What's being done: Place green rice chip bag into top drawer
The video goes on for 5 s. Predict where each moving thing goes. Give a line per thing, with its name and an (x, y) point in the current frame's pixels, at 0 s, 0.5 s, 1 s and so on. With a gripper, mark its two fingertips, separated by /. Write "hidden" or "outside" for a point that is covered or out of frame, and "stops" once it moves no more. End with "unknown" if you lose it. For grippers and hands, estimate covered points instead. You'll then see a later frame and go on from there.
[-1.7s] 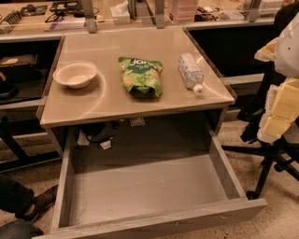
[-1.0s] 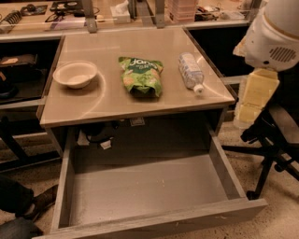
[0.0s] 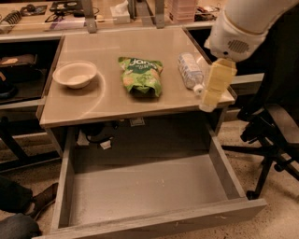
robot gripper with yellow fingers: (206, 109)/(206, 47) (193, 95)/(195, 39) (180, 80)/(184, 32) (157, 82)/(161, 37) (136, 81)/(139, 40) (135, 84)/(138, 44) (136, 89)/(140, 52) (135, 93)/(138, 58) (134, 93)/(137, 65) (134, 92)/(137, 72) (133, 91)/(135, 78)

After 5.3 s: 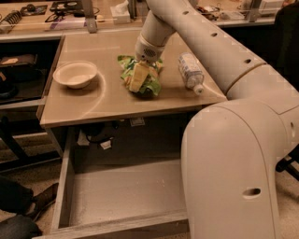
green rice chip bag: (141, 75) (140, 74) (136, 73) (138, 81) (140, 84) (140, 83) (140, 84) stops
robot gripper with yellow fingers: (133, 91)/(135, 78) (133, 88)/(135, 77) (131, 82)/(133, 72) (133, 80)/(134, 73) (135, 78)/(135, 74) (135, 77)/(135, 74) (134, 84)/(137, 64) (135, 91)/(139, 54) (134, 94)/(138, 55) (132, 103)/(136, 66) (130, 107)/(134, 78)

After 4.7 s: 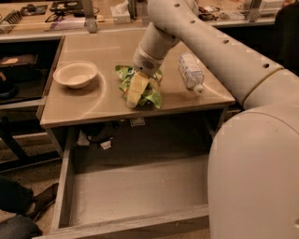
green rice chip bag: (140, 85) (139, 86) (139, 87) (139, 86) (138, 83) (142, 82) (141, 88) (139, 100) (137, 116) (134, 128) (132, 148)
robot gripper with yellow fingers: (131, 106)/(135, 70) (129, 107)/(134, 82) (129, 107)/(132, 90) (128, 104)/(132, 92) (128, 98)/(131, 86) (131, 95)/(134, 83) (129, 100)/(132, 88) (124, 114)/(128, 100) (119, 130)/(122, 115) (115, 142)/(119, 127) (111, 160)/(115, 145)

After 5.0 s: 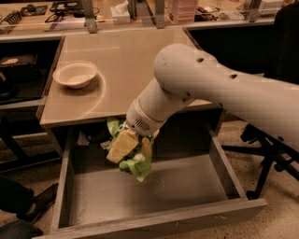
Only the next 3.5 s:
green rice chip bag: (132, 148) (128, 167) (123, 179) (121, 184) (121, 185) stops
robot gripper with yellow fingers: (111, 160)/(115, 145) (108, 179)/(111, 164) (105, 189)/(109, 175) (103, 194)/(107, 180) (103, 195)/(107, 181) (102, 197)/(107, 176) (101, 200)/(108, 170) (101, 202)/(108, 167)

